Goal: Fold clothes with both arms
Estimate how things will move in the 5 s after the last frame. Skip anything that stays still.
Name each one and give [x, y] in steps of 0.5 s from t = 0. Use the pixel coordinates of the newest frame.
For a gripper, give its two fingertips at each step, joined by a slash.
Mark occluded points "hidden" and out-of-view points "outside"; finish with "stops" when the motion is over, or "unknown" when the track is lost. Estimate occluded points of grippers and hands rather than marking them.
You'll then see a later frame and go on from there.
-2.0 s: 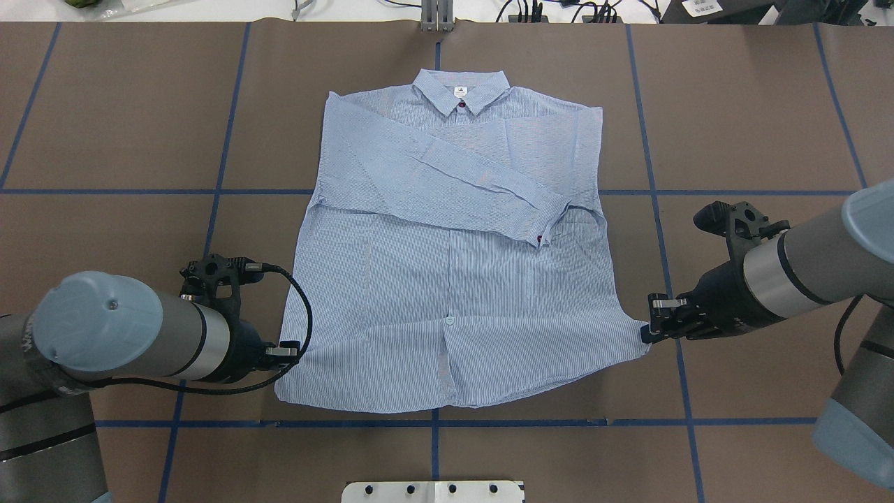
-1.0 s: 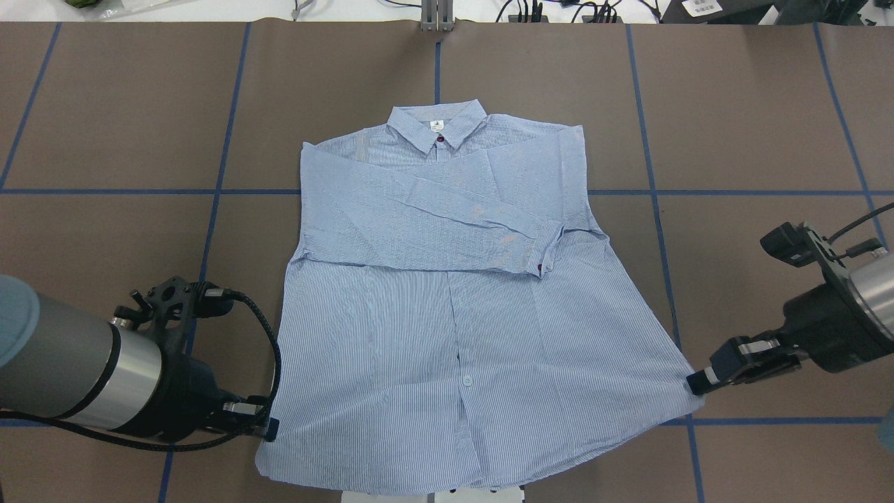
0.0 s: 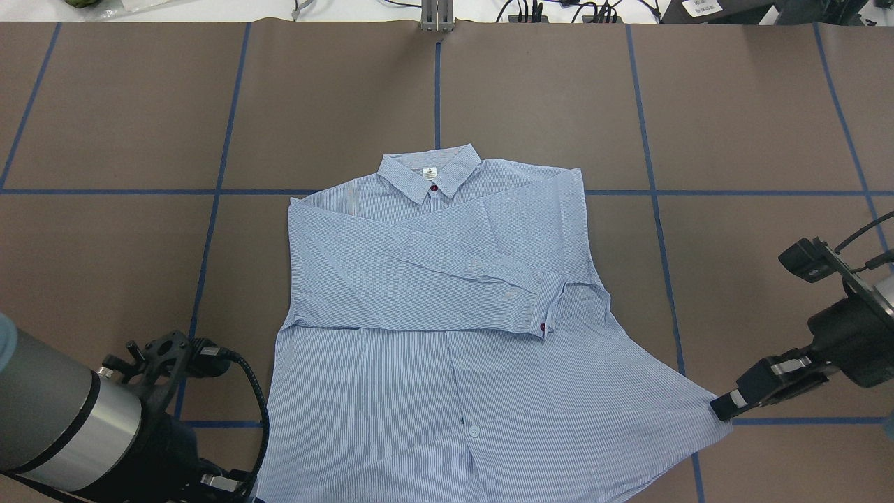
light blue striped shirt: [461, 361] [451, 304] [449, 275] [447, 262] stops
robot's left gripper: outside [270, 414]/[271, 414] [274, 300]/[275, 300] [284, 237]/[285, 237] [280, 225]/[281, 225] [280, 224]/[280, 224] [282, 224]/[283, 223] [273, 219]/[288, 215] [243, 201]/[288, 186] [243, 196]/[290, 179] [243, 195]/[291, 179]
robot's right gripper: [714, 409]/[714, 409] [676, 310]/[676, 310] [643, 232]/[643, 233] [613, 180]/[613, 180] [601, 168]/[602, 168] [596, 167]/[596, 168] [592, 170]/[592, 170] [588, 168]/[604, 175] [593, 181]/[629, 198] [589, 256]/[628, 268] [584, 297]/[624, 306]

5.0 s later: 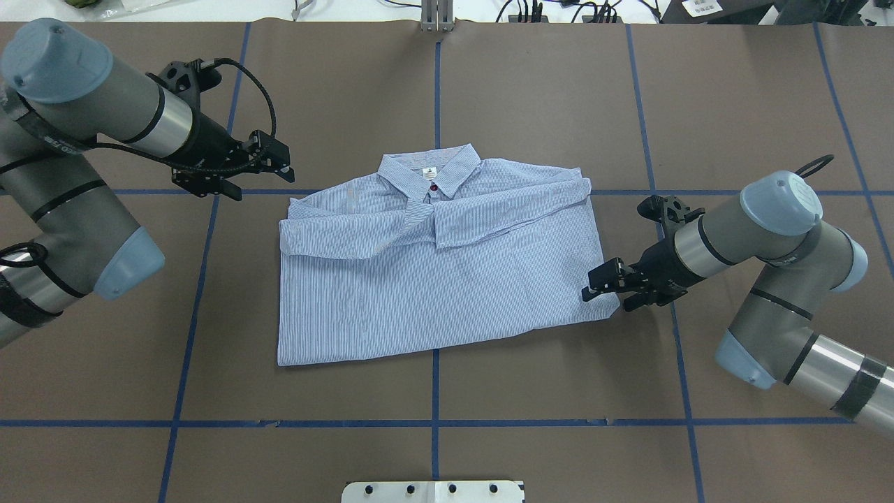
light blue striped shirt: [444, 260] [444, 260] [443, 261] [469, 283] [504, 332] [518, 359] stops
robot's left gripper: [243, 195]/[291, 179] [242, 195]/[290, 179] [241, 195]/[289, 179] [240, 193]/[288, 176] [240, 191]/[287, 174] [240, 191]/[288, 174] [258, 224]/[306, 208] [306, 318]/[355, 297] [314, 357]/[362, 333] [307, 369]/[353, 346] [313, 375]/[354, 355]
robot's right gripper: [584, 296]/[623, 305] [586, 303]/[621, 311] [601, 310]/[604, 311] [620, 352]/[621, 352] [648, 446]/[649, 446] outside [612, 424]/[638, 421] [619, 329]/[657, 332] [624, 312]/[661, 316] stops

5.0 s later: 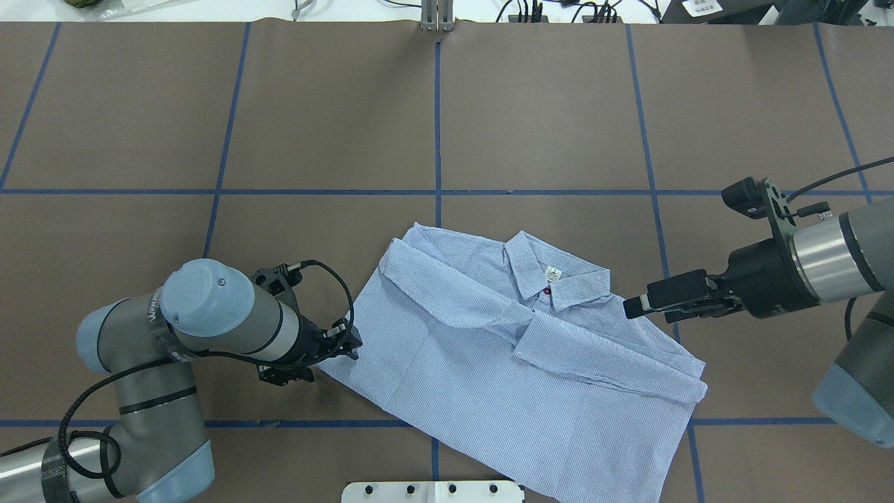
light blue striped shirt: [521, 365] [521, 365] [524, 364] [508, 347] [483, 324] [471, 288] [464, 270] [460, 265] stops
robot's left gripper: [313, 374]/[354, 354] [320, 374]/[350, 359] [336, 361]/[336, 361] [326, 290]/[327, 290] [333, 211]/[333, 211] [380, 141]/[381, 141] [394, 108]/[394, 108] [377, 101]/[396, 93] [303, 108]/[344, 92] [240, 132]/[282, 120] [230, 141]/[271, 130]
robot's right gripper: [625, 310]/[662, 315] [626, 309]/[663, 313] [629, 305]/[666, 310] [632, 299]/[669, 305] [644, 282]/[680, 290] [653, 271]/[689, 280] [656, 266]/[692, 276] [656, 255]/[692, 266] [603, 219]/[648, 233] [524, 222]/[580, 223] [479, 232]/[533, 223]

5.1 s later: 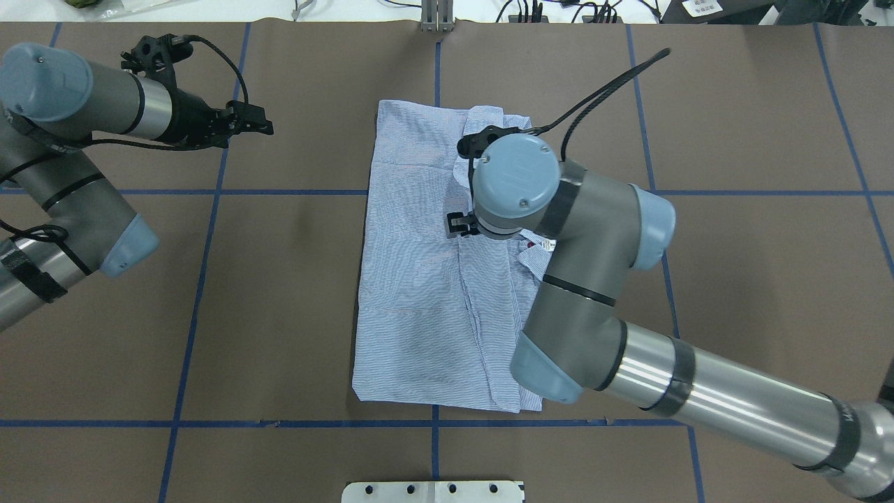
light blue striped shirt: [457, 260] [457, 260] [457, 260] [457, 260] [457, 260] [457, 260] [467, 258] [475, 257] stops
robot's left gripper: [230, 142]/[271, 130] [229, 146]/[270, 135] [231, 148]/[272, 137] [234, 149]/[275, 138] [238, 148]/[279, 136] [246, 148]/[287, 137] [254, 144]/[296, 132] [258, 141]/[300, 129] [259, 142]/[300, 130] [282, 190]/[325, 174] [330, 297]/[377, 275]
robot's right gripper: [470, 232]/[523, 222] [450, 228]/[500, 217] [457, 226]/[505, 215] [462, 228]/[509, 216] [474, 225]/[520, 211] [511, 221]/[558, 205] [566, 223]/[614, 205] [587, 218]/[635, 198] [563, 208]/[613, 190] [549, 225]/[604, 215] [539, 261]/[598, 260]

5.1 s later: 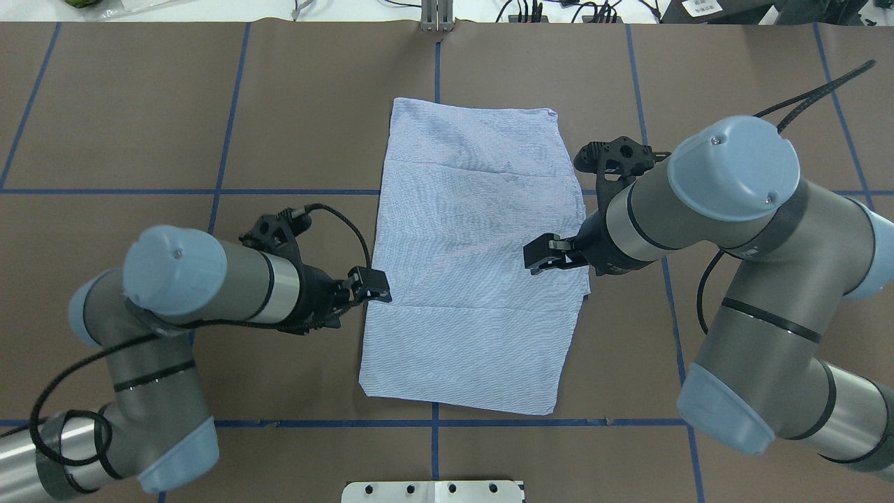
robot's left gripper: [338, 316]/[385, 293] [354, 373]/[399, 352] [360, 376]/[398, 358] [375, 370]/[386, 365] [384, 367]/[384, 367] [388, 366]/[388, 366] stops
robot's right gripper: [536, 267]/[595, 267] [530, 276]/[589, 277] [530, 276]/[589, 277] [531, 276]/[590, 277] [519, 292]/[579, 300] [505, 325]/[562, 345] [506, 358]/[558, 384] [515, 368]/[566, 394] [513, 389]/[564, 414] stops

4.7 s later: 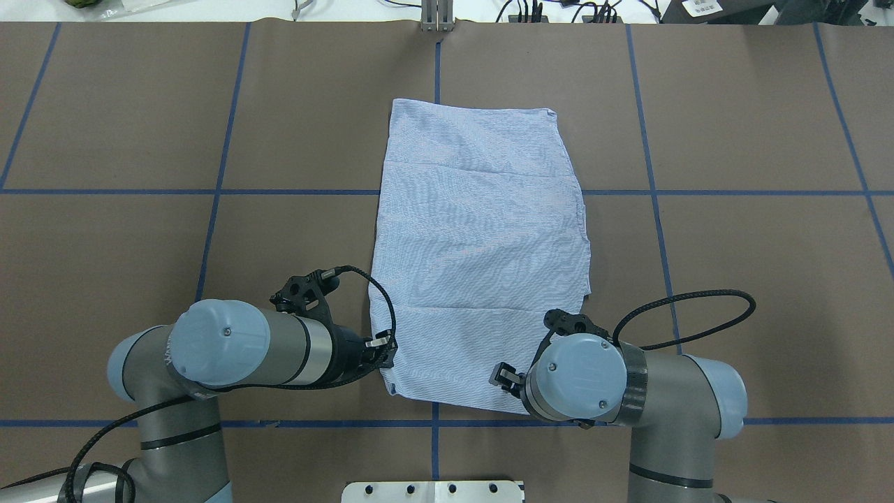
light blue striped shirt: [478, 257] [478, 257] [478, 257] [478, 257] [478, 257] [478, 257] [478, 259] [479, 260] [477, 264] [468, 280] [449, 332]
robot's left gripper: [389, 361]/[389, 361] [389, 361]/[389, 361] [389, 361]/[389, 361] [389, 361]/[389, 361] [389, 361]/[389, 361] [388, 361]/[388, 361] [388, 361]/[388, 361] [388, 361]/[388, 361] [393, 360]/[393, 360] [388, 377]/[388, 377] [369, 424]/[369, 424]
robot's right gripper: [510, 388]/[561, 412] [508, 383]/[558, 407] [503, 382]/[552, 407] [506, 381]/[555, 407] [512, 381]/[561, 407] [512, 383]/[557, 409] [517, 390]/[541, 404] [524, 390]/[527, 392] [520, 384]/[523, 386] [513, 395]/[516, 397] [505, 430]/[509, 432]

